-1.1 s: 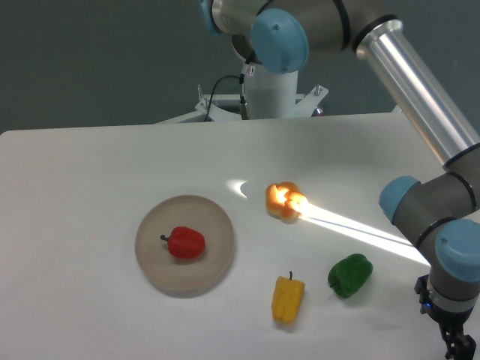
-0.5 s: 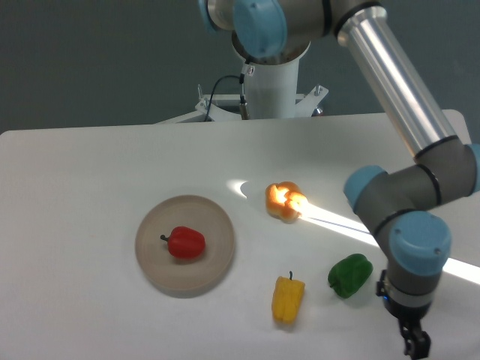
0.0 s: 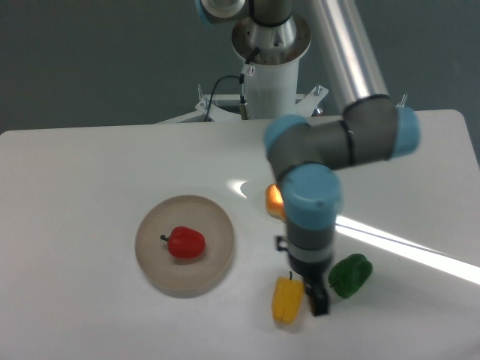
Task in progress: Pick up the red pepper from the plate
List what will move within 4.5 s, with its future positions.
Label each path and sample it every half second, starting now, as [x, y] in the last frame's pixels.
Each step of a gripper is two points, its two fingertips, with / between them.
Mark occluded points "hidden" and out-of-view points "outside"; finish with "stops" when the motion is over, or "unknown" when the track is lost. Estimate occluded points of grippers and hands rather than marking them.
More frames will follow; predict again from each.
red pepper: [185, 243] [185, 243] [185, 243] [185, 243] [185, 243] [185, 243] [186, 244] [186, 245] [196, 246] [241, 251]
robot gripper: [320, 312]/[317, 286] [226, 264]/[224, 240] [197, 253]/[197, 229] [189, 258]/[189, 234] [185, 261]/[185, 237] [183, 264]/[184, 239] [182, 264]/[183, 240] [182, 263]/[183, 241] [192, 264]/[193, 242] [241, 271]/[240, 247]

